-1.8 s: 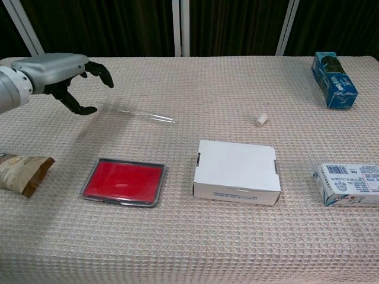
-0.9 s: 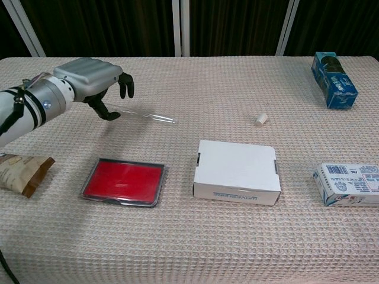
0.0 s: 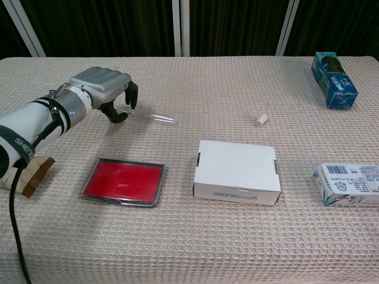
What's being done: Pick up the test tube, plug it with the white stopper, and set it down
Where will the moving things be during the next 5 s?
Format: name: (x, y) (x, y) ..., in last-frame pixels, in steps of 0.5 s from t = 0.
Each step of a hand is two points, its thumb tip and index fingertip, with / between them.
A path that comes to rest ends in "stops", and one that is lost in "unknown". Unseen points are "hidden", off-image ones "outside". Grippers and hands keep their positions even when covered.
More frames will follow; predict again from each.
clear glass test tube: (137, 114) (137, 116) (136, 112) (134, 88) (129, 75) (127, 78) (128, 81) (130, 83) (130, 83) (127, 84) (124, 86)
left robot hand: (127, 115)/(133, 108) (126, 118)/(132, 111) (129, 117)/(132, 109) (126, 96)/(130, 87) (117, 85)/(122, 76) (114, 88)/(118, 78) (115, 91)/(119, 82) (116, 93)/(121, 84) (117, 92)/(121, 83) (114, 93)/(118, 84) (111, 95)/(116, 86)
right robot hand: outside outside outside outside (349, 113)/(331, 101) (318, 105)/(300, 106) (287, 102)/(269, 112) (274, 107)/(254, 117) (275, 102)/(256, 112) (270, 121)/(257, 108) (265, 125)/(256, 112)

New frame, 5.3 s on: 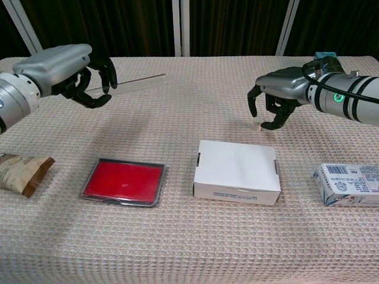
clear glass test tube: (123, 88) (121, 88) (121, 85) (139, 69) (164, 62) (169, 62) (171, 62) (169, 61) (166, 62) (157, 73) (145, 100)
white stopper: (257, 124) (257, 124) (253, 115) (243, 38) (226, 7) (216, 12) (210, 14) (205, 16) (205, 21) (198, 47) (186, 95)
left robot hand: (110, 96)/(114, 88) (108, 96)/(113, 88) (109, 94)/(113, 86) (130, 80)/(134, 72) (156, 75)/(159, 67) (161, 74)/(164, 66) (163, 74)/(166, 66) (163, 73)/(166, 66) (160, 74)/(164, 65) (149, 84)/(153, 75) (136, 107)/(140, 98)
right robot hand: (262, 125)/(255, 116) (260, 124)/(255, 117) (255, 114)/(250, 106) (249, 36)/(244, 28) (233, 2)/(227, 0) (222, 9)/(218, 0) (216, 12)/(212, 1) (212, 14)/(208, 3) (211, 25)/(208, 4) (240, 30)/(237, 1) (305, 25)/(301, 0)

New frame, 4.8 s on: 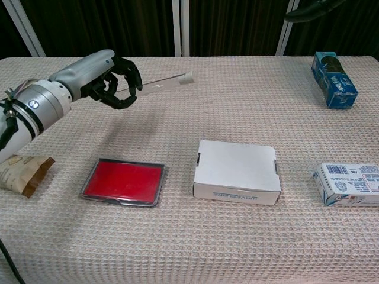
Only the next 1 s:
clear glass test tube: (146, 88) (144, 117) (143, 116)
white stopper: (186, 79) (186, 118) (186, 115)
left robot hand: (136, 98)/(140, 89) (136, 120)/(141, 112) (50, 86)/(61, 55)
right robot hand: (285, 17)/(282, 0) (334, 38)/(330, 0) outside

